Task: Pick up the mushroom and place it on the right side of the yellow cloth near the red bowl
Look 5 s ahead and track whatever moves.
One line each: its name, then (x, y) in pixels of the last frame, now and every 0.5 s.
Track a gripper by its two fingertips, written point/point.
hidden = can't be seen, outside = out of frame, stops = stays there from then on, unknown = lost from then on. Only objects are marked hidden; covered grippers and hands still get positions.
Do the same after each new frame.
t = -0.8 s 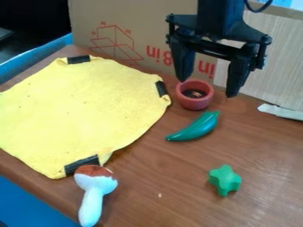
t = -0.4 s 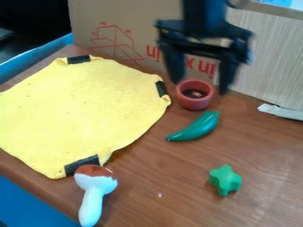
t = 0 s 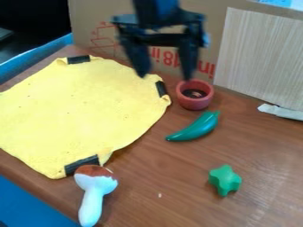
red and white plush mushroom: (94, 192) (94, 192) (94, 192) (94, 191) (93, 189) (95, 181) (105, 145) (116, 108) (125, 86) (133, 84) (139, 85)
black robot gripper: (143, 77)/(187, 80) (97, 129)/(138, 142) (69, 164)/(109, 181) (74, 169)/(110, 182) (78, 175)/(110, 183) (83, 173)/(112, 177) (94, 141)/(120, 141) (104, 109)/(128, 105) (113, 89)/(135, 82) (122, 87)/(143, 80) (127, 86)/(147, 80)

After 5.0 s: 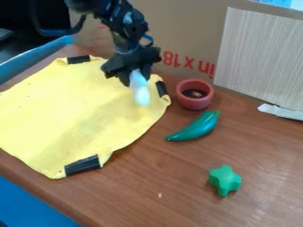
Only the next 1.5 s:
black robot gripper: (127, 86)/(147, 80) (124, 90)/(149, 83) (120, 83)/(149, 74) (111, 64)/(143, 55)

